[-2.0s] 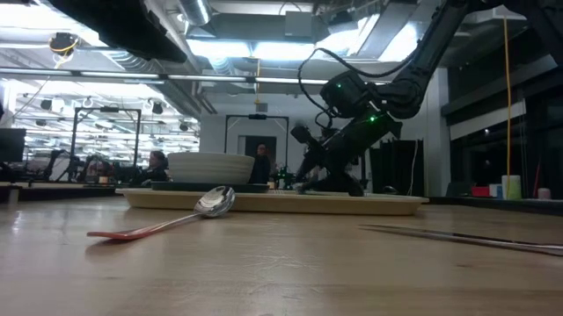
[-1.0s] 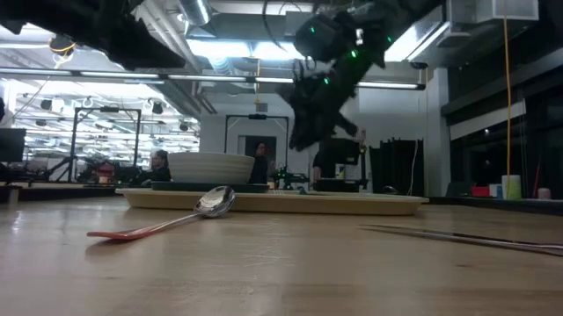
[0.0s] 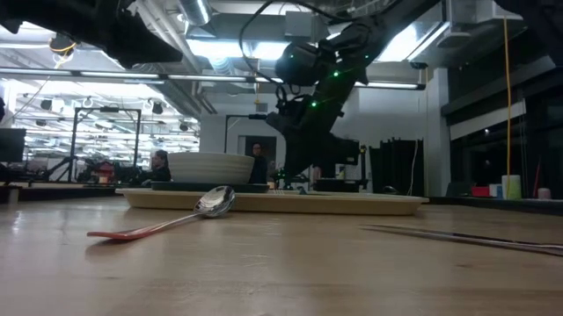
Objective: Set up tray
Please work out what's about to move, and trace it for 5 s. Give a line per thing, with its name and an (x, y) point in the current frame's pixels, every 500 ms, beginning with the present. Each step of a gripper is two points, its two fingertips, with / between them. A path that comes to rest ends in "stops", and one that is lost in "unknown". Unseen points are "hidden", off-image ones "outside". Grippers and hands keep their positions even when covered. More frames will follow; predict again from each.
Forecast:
fork with red handle: (292, 192) (292, 192) (292, 192) (292, 192) (292, 192) (292, 192) (292, 192) (293, 192) (298, 187) (305, 182) (310, 182)
robot's right gripper: (285, 172)/(291, 173) (291, 187)/(297, 186) (287, 187)/(293, 187) (285, 188)/(291, 187) (286, 198)/(293, 197) (286, 199)/(293, 198) (289, 198)/(290, 198) (288, 198)/(290, 198) (292, 185)/(292, 185) (302, 178)/(302, 178) (305, 179)/(305, 179)

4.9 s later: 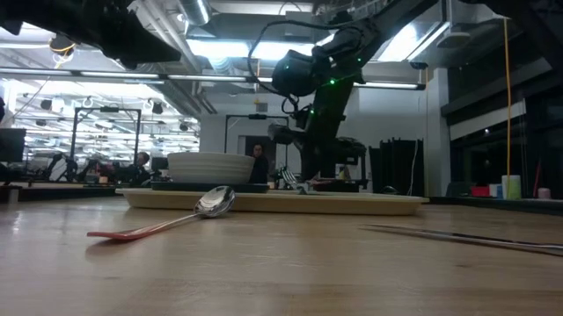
fork with red handle: (308, 182) (317, 181) (317, 181) (315, 185) (313, 188) (314, 189) (313, 189) (312, 189) stops
robot's right gripper: (304, 179)/(304, 179) (309, 177)/(309, 177) (307, 177)/(308, 177) (306, 186)/(307, 186) (306, 186)/(307, 186) (308, 187)/(308, 187) (307, 188)/(308, 188) (307, 188)/(308, 188) (305, 187)/(310, 189) (301, 184)/(306, 185) (283, 134)/(288, 134)

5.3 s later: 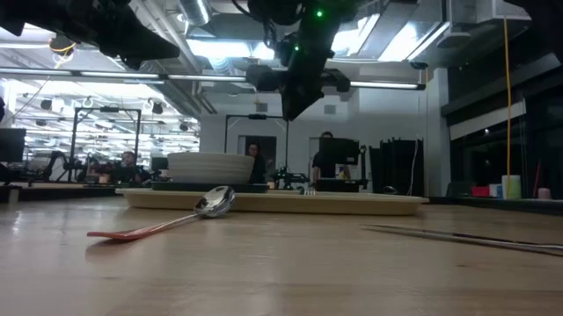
robot's left gripper: (179, 53)/(178, 53) (178, 53)/(178, 52) (179, 53)/(178, 53) (174, 81)/(172, 80) (182, 113)/(172, 109) (185, 131)/(168, 122) (188, 145)/(174, 136) (211, 181)/(202, 177) (209, 195)/(197, 191) (215, 194)/(206, 188) (216, 208)/(205, 203)
robot's right gripper: (285, 117)/(290, 117) (296, 125)/(301, 125) (294, 128)/(301, 129) (298, 133)/(304, 134) (299, 132)/(305, 133) (320, 88)/(321, 88) (316, 80)/(316, 80) (304, 81)/(304, 81) stops

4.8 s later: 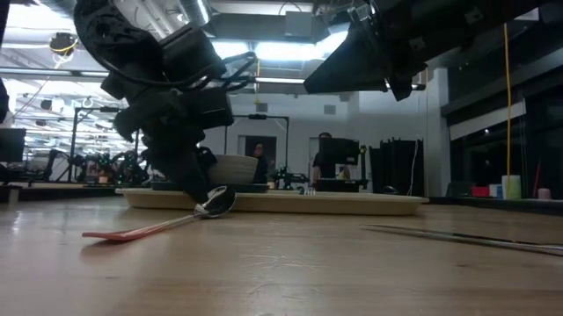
spoon with red handle: (171, 219) (169, 220) (154, 217) (157, 176) (209, 92) (240, 55) (257, 48) (263, 50) (263, 53) (248, 48) (248, 48)
robot's left gripper: (214, 205)/(205, 199) (225, 202)/(215, 197) (224, 199)/(224, 199) (237, 154)/(237, 154) (247, 42)/(247, 42) (252, 3)/(252, 3) outside outside outside outside outside
robot's right gripper: (304, 82)/(304, 82) (304, 82)/(304, 82) (304, 82)/(304, 82) (304, 82)/(304, 82) (308, 79)/(309, 79) (301, 42)/(302, 43) (295, 45)/(295, 45) (298, 59)/(299, 59) (272, 56)/(283, 57) (249, 52)/(266, 55) (262, 29)/(280, 31)

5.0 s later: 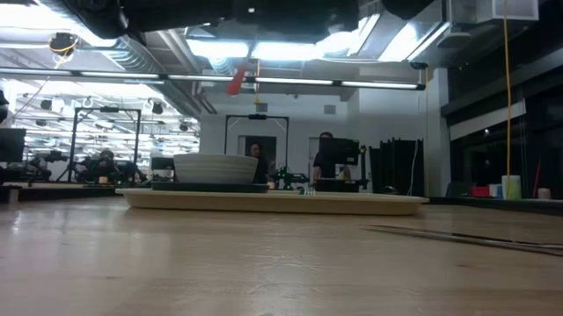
spoon with red handle: (248, 48) (249, 43) (248, 42) (247, 41) (249, 47) (245, 35) (240, 24) (239, 24) stops
robot's right gripper: (262, 29)/(280, 31) (258, 34)/(275, 36) (264, 39)/(281, 40) (269, 42)/(286, 42) (269, 29)/(287, 30) (259, 18)/(276, 21) (257, 18)/(275, 20) (256, 12)/(258, 12) (260, 10)/(270, 10) outside outside/(249, 4)

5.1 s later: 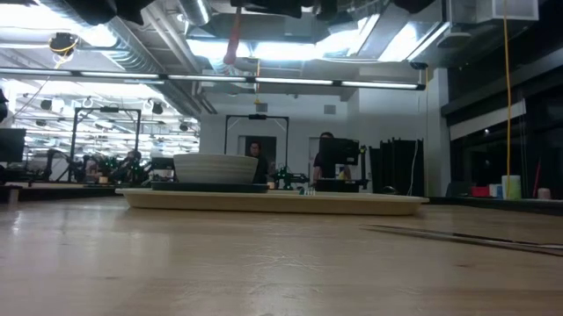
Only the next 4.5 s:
spoon with red handle: (237, 21) (239, 22) (243, 20) (239, 14) (249, 12) (268, 48) (286, 84) (303, 105) (320, 127) (330, 140)
robot's left gripper: outside outside outside outside outside outside (184, 38)/(184, 38) (184, 45)/(184, 45) stops
robot's right gripper: outside/(246, 3) outside outside outside outside (270, 60)/(271, 60) (285, 98)/(285, 98) (315, 121)/(315, 121) (320, 137)/(320, 137) (326, 162)/(326, 163)

